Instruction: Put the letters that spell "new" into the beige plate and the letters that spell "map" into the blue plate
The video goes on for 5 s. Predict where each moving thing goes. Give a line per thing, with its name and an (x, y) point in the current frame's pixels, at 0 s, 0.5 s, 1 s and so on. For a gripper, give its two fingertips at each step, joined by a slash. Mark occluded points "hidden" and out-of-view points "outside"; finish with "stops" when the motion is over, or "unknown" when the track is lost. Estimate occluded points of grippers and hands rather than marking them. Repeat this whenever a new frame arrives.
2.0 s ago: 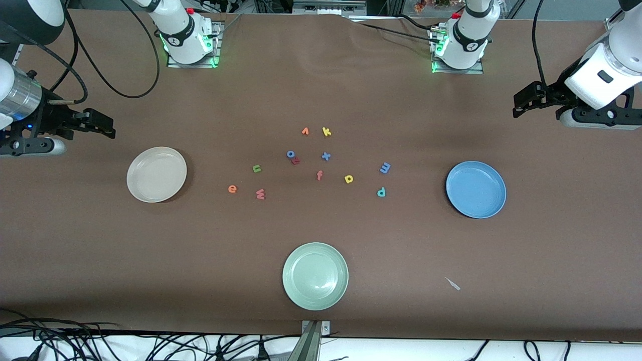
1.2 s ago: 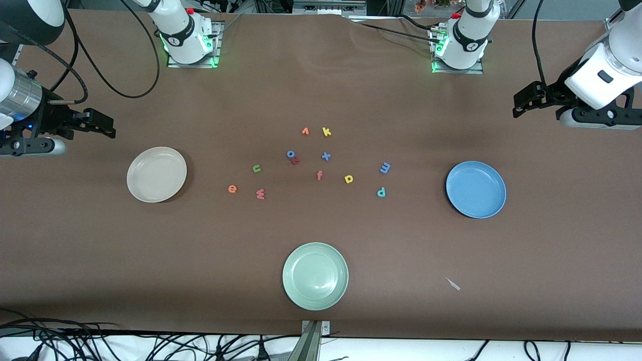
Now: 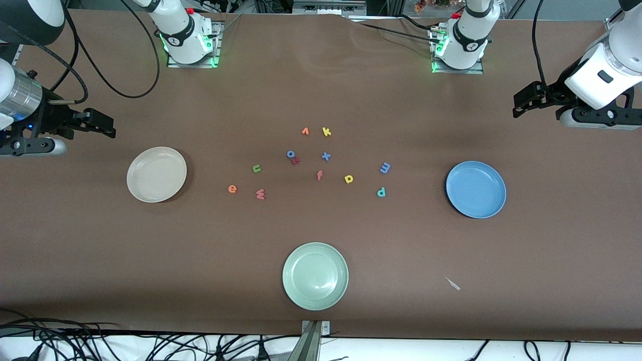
robot's left gripper: (515, 114)/(554, 115) (515, 114)/(554, 115) (512, 113)/(552, 115) (511, 113)/(551, 115) (510, 113)/(551, 116) (507, 117)/(547, 119) (465, 129)/(502, 135) (394, 177)/(424, 176) (374, 189)/(400, 187) (367, 193)/(391, 192) (373, 194)/(385, 194)
robot's right gripper: (75, 137)/(113, 135) (77, 138)/(114, 136) (99, 147)/(135, 144) (147, 175)/(180, 170) (194, 186)/(224, 186) (205, 189)/(232, 191) (217, 185)/(241, 190) (218, 186)/(242, 191) (220, 188)/(240, 192) (224, 190)/(238, 193) (225, 191)/(237, 193)

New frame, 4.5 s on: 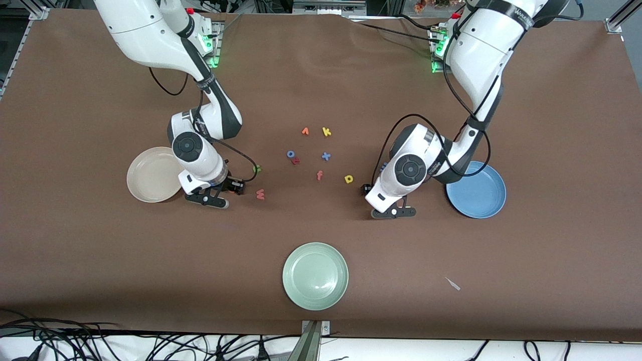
orange letter e: (233, 189) (233, 189) (233, 189) (233, 189) (233, 189) hidden hidden hidden hidden (178, 174) hidden
robot's left gripper: (368, 193)/(391, 192) (373, 194)/(386, 194) (392, 199)/(400, 199) (459, 205)/(467, 207) (461, 198)/(475, 202) (428, 188)/(455, 194) (385, 173)/(410, 181) (383, 170)/(406, 181) (377, 165)/(398, 175) (385, 169)/(391, 172) (423, 185)/(429, 190)
robot's right gripper: (224, 190)/(239, 193) (225, 191)/(237, 193) (226, 191)/(236, 193) (227, 191)/(235, 193) (228, 191)/(235, 193) (228, 190)/(235, 191) (205, 190)/(213, 191) (177, 180)/(186, 179) (161, 173)/(170, 172) (169, 174)/(195, 174) (202, 178)/(228, 180)

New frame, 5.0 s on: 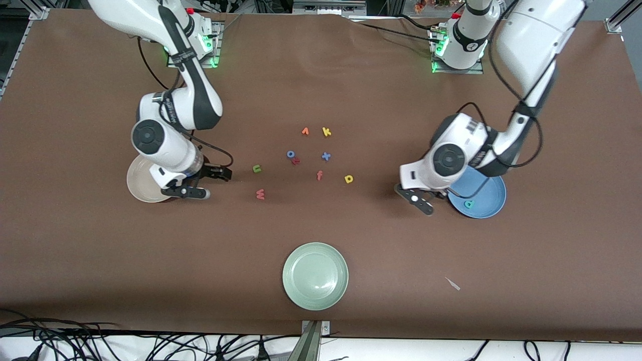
red letter w: (261, 195) (261, 195) (261, 195) (261, 195) (261, 195) (260, 195) (237, 194) (211, 190) (183, 180) (166, 174) hidden
robot's left gripper: (417, 183)/(424, 188) (461, 185)/(467, 191) (465, 182)/(472, 190) (450, 177)/(469, 198) (406, 171)/(430, 186) (360, 173)/(386, 177) (342, 178)/(366, 175) (339, 176)/(363, 173) (338, 177)/(361, 174) (341, 178)/(354, 176) (350, 183)/(357, 181)
robot's right gripper: (199, 176)/(225, 179) (224, 188)/(250, 191) (242, 190)/(268, 191) (246, 193)/(270, 194) (251, 195)/(270, 196) (258, 197)/(266, 198) (245, 196)/(252, 196) (202, 188)/(210, 187) (168, 174)/(176, 174) (157, 170)/(177, 169) (186, 169)/(212, 168)

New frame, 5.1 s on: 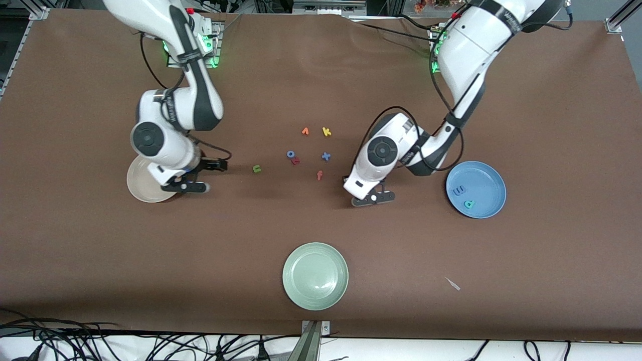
green letter n: (257, 168) (257, 168) (257, 168) (257, 168) hidden hidden hidden hidden (162, 185) hidden (162, 185)
robot's left gripper: (354, 184)/(362, 183) (414, 185)/(422, 186) (452, 179)/(461, 179) (452, 179)/(473, 181) (455, 191)/(486, 195) (491, 200)/(530, 201) (521, 156)/(562, 155) (519, 146)/(558, 145) (515, 139)/(554, 139) stops
robot's right gripper: (194, 168)/(220, 169) (235, 164)/(260, 167) (248, 165)/(271, 169) (250, 166)/(269, 169) (255, 168)/(263, 170) (249, 167)/(257, 169) (185, 171)/(194, 171) (153, 171)/(164, 171) (154, 168)/(183, 169) (168, 166)/(198, 167) (161, 169)/(192, 168)

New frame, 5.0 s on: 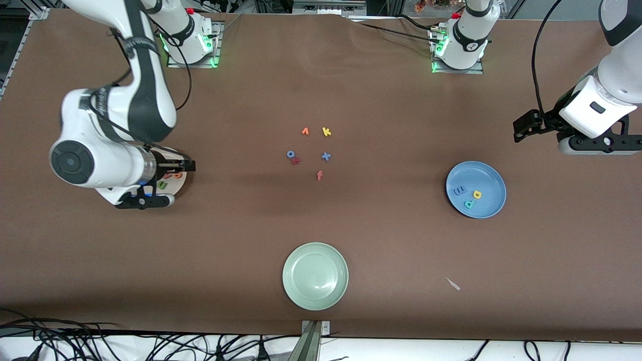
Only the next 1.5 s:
robot's right gripper: (159, 168)/(191, 167) (101, 139)/(138, 135) (80, 125)/(117, 124) (80, 133)/(118, 132)

